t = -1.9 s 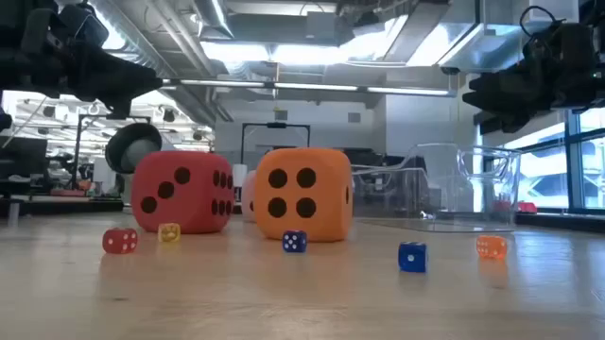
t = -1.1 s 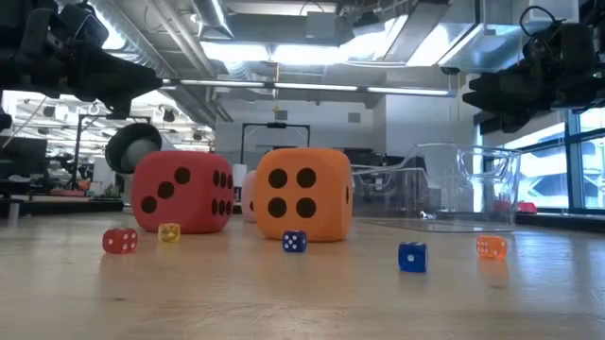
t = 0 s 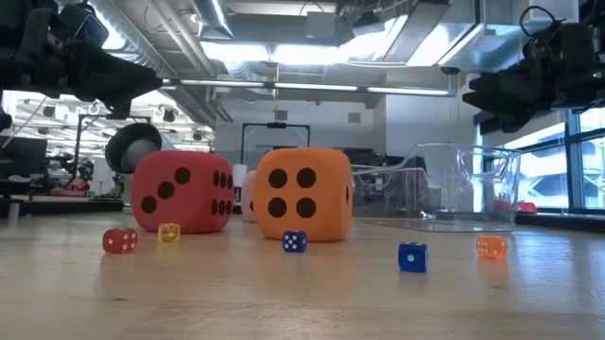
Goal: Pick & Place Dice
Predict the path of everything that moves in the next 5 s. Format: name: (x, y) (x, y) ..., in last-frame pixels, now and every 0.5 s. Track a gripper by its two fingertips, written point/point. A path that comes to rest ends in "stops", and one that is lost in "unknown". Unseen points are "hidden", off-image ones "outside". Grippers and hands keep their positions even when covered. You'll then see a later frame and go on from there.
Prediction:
large red die: (182, 192) (182, 192) (182, 192) (182, 192) (182, 192) (182, 192) (182, 192) (182, 192) (182, 192) (208, 192) (243, 192)
large orange die: (302, 195) (302, 195) (302, 195) (302, 195) (302, 195) (302, 195) (302, 195) (302, 195) (302, 195) (302, 195) (334, 195)
robot's left gripper: (165, 100)/(161, 95) (165, 100)/(161, 95) (169, 101)/(166, 96) (171, 80)/(168, 74) (210, 92)/(209, 88) (233, 97)/(238, 85) (193, 141)/(216, 120) (156, 157)/(185, 141) (154, 175)/(186, 161) (148, 212)/(181, 202) (192, 237)/(202, 232)
robot's right gripper: (469, 84)/(462, 96) (469, 73)/(462, 87) (472, 52)/(464, 70) (478, 39)/(467, 59) (478, 38)/(467, 59) (486, 32)/(471, 53) (514, 14)/(489, 38) (541, 12)/(508, 39) (545, 15)/(511, 42) (549, 13)/(514, 40) (550, 12)/(514, 40)

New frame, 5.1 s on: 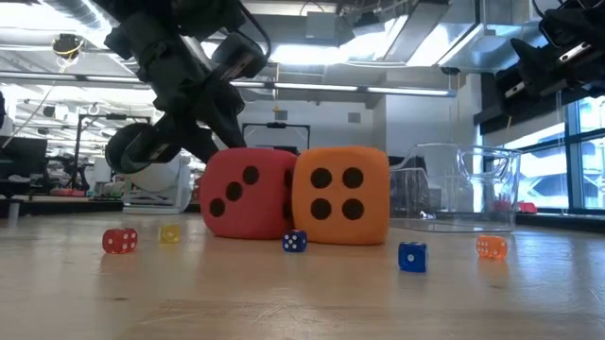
large red die: (251, 193) (238, 185) (292, 103) (346, 95) (389, 125) (405, 156) (403, 185) (400, 191) (401, 195) stops
robot's left gripper: (195, 234)/(201, 231) (216, 179)/(219, 176) (269, 90)/(270, 89) (322, 86)/(322, 86) (378, 126)/(378, 126) (374, 137)/(374, 137) (366, 145)/(374, 144) (366, 145)/(378, 143) (371, 111)/(380, 105) (331, 74)/(334, 65) (293, 85)/(290, 79)
robot's right gripper: (549, 12)/(514, 40) (549, 12)/(514, 39) outside/(514, 2) outside outside outside outside outside outside outside outside

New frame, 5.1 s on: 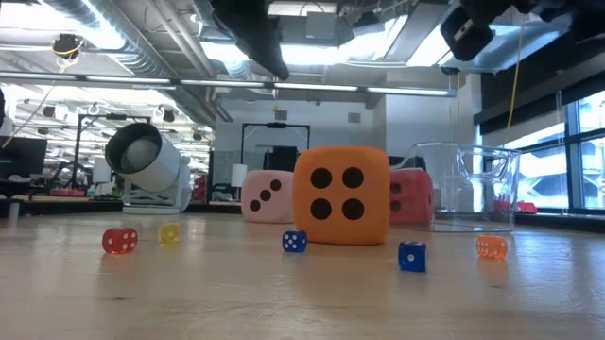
robot's left gripper: (286, 87)/(282, 80) (275, 86)/(272, 78) (278, 90)/(277, 85) (284, 166)/(291, 157) (291, 165)/(305, 138) (280, 179)/(299, 151) (285, 173)/(304, 144) (285, 174)/(305, 145) (289, 198)/(311, 169) (309, 193)/(329, 159) (308, 202)/(329, 175)
robot's right gripper: outside outside/(442, 25) (434, 76)/(433, 108) (440, 92)/(439, 102) (437, 113)/(437, 113) (392, 125)/(392, 125) (406, 175)/(406, 175) (394, 184)/(394, 184) (389, 181)/(389, 181) stops

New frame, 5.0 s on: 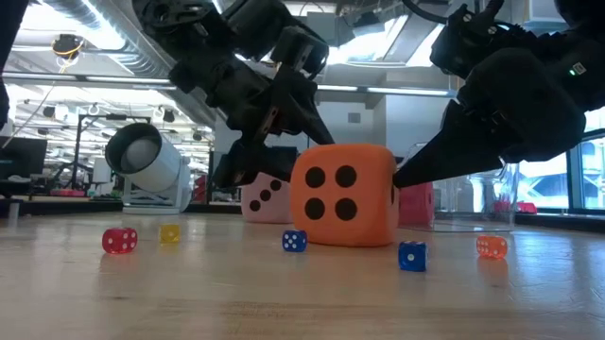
large orange die: (344, 195) (347, 195) (369, 162) (382, 94) (402, 59) (433, 115) (434, 144) (440, 150) (446, 172) stops
robot's left gripper: (308, 202)/(329, 175) (316, 196)/(321, 189) (322, 175)/(325, 169) (342, 88)/(343, 83) (372, 62)/(373, 58) (400, 136)/(402, 134) (401, 157)/(403, 156) (403, 150)/(410, 147) (400, 158)/(409, 154) (388, 132)/(395, 128) (327, 57)/(331, 52)
robot's right gripper: (388, 180)/(388, 180) (388, 181)/(388, 181) (400, 83)/(400, 83) outside outside outside outside outside outside outside outside

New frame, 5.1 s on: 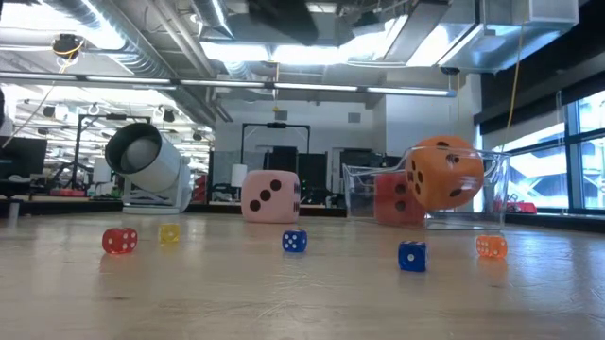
large pink die: (270, 196) (270, 196) (270, 196) (270, 196) (270, 196) (270, 196) (270, 196) (270, 196) (270, 196) (263, 196) (245, 195)
robot's left gripper: (311, 53)/(315, 49) (250, 49)/(253, 48) (231, 65)/(233, 67) (261, 69)/(264, 67) (268, 112)/(271, 106) (274, 162)/(276, 156) (273, 181)/(276, 174) (278, 176)/(281, 162) (284, 178)/(286, 164) (283, 198)/(287, 182) (250, 200)/(254, 179)
robot's right gripper: outside outside outside outside/(371, 5) (330, 47)/(334, 59) (285, 46)/(291, 58) (280, 21)/(290, 37) outside outside stops

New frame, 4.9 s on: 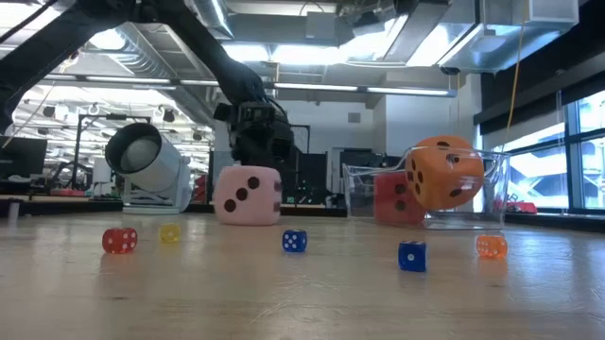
large orange die: (445, 173) (445, 173) (445, 173) (445, 173) (445, 173) (445, 173) (445, 173) (444, 175) (450, 198) stops
large pink die: (248, 195) (236, 195) (240, 194) (235, 167) (281, 159) (326, 151) (372, 143) (380, 148) (382, 144) (383, 147) (380, 151)
robot's left gripper: (256, 200)/(260, 180) (248, 203)/(249, 184) (249, 198)/(250, 192) (253, 161)/(254, 154) (332, 70)/(331, 65) (348, 89)/(350, 86) (361, 124)/(363, 122) (370, 130)/(373, 131) (373, 123)/(377, 124) (375, 131)/(379, 132) (371, 136)/(379, 138)

